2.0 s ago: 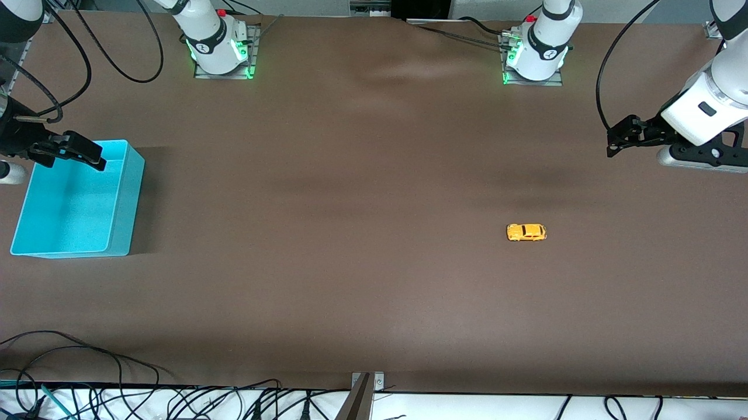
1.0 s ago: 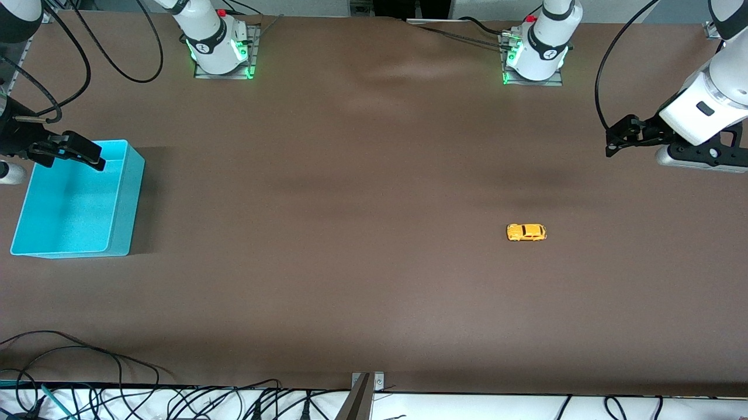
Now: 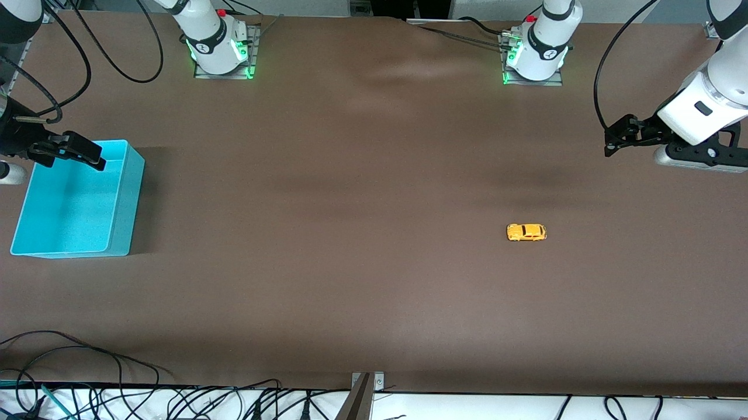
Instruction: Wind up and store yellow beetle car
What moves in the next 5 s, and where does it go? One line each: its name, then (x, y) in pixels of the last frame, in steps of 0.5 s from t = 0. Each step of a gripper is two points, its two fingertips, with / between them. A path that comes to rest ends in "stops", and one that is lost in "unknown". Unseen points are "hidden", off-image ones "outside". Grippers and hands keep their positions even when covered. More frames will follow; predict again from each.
robot's left gripper: (608, 152)/(654, 157) (608, 152)/(654, 157) (608, 151)/(654, 157) (599, 154)/(644, 162) (578, 175)/(615, 196) (551, 199)/(574, 228) (542, 213)/(553, 245) (531, 214)/(537, 244) (526, 214)/(531, 242) (524, 223)/(527, 236) (525, 223)/(527, 236)

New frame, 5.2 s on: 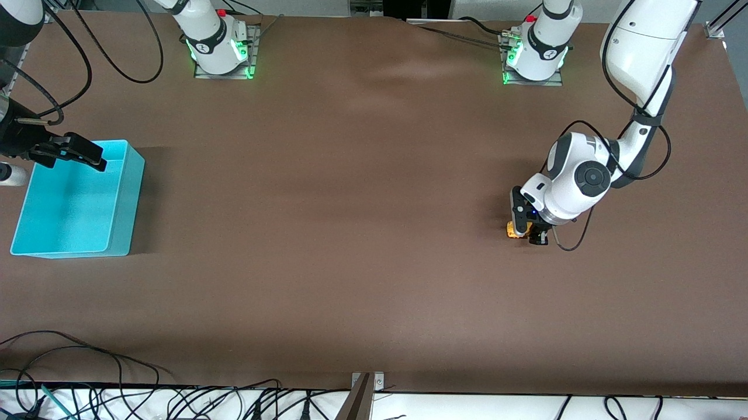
yellow beetle toy car: (526, 230) (546, 232) (562, 233) (579, 234) (594, 234) (593, 234) (580, 234) (487, 229) (311, 224) (173, 222) (165, 222)
robot's left gripper: (525, 223)/(527, 236) (547, 226)/(548, 239) (574, 228)/(576, 241) (590, 229)/(592, 242) (594, 229)/(596, 242) (594, 229)/(596, 242) (592, 226)/(593, 247) (598, 225)/(597, 255) (624, 217)/(628, 251) (636, 199)/(650, 235) (631, 183)/(659, 215)

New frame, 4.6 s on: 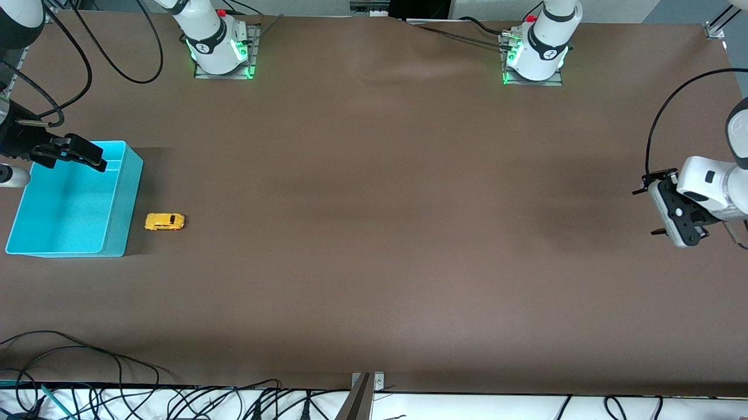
yellow beetle toy car: (165, 222) (165, 222) (165, 222) (165, 222) (165, 222) (165, 222) (165, 222) (163, 222) (159, 223) (148, 220) (102, 204)
robot's left gripper: (637, 194)/(654, 230) (623, 177)/(654, 207) (602, 162)/(644, 182) (617, 167)/(664, 182) (620, 150)/(668, 165) (615, 151)/(662, 163) stops
robot's right gripper: (55, 164)/(102, 167) (54, 175)/(101, 167) (73, 202)/(110, 177) (99, 229)/(121, 196) (123, 233)/(136, 201) (142, 238)/(150, 207) (155, 238)/(162, 208) (163, 235)/(169, 211) (160, 231)/(164, 217) (159, 235)/(164, 219) (93, 211)/(100, 195)

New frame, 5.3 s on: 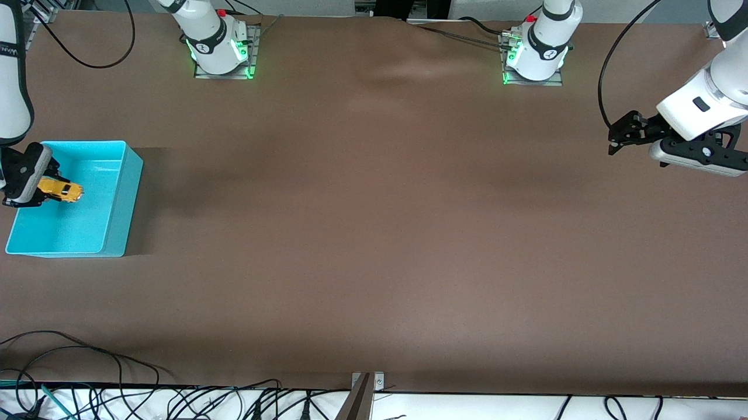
yellow beetle toy car: (60, 189) (76, 193) (85, 196) (92, 198) stops
robot's right gripper: (59, 198)/(66, 183) (74, 201)/(80, 186) (87, 203)/(92, 189) (93, 205)/(99, 192) (92, 208)/(99, 191) (79, 222)/(90, 193) (45, 221)/(65, 190) (8, 199)/(42, 167) (32, 165)/(76, 147) (39, 147)/(86, 142) (38, 134)/(87, 132)

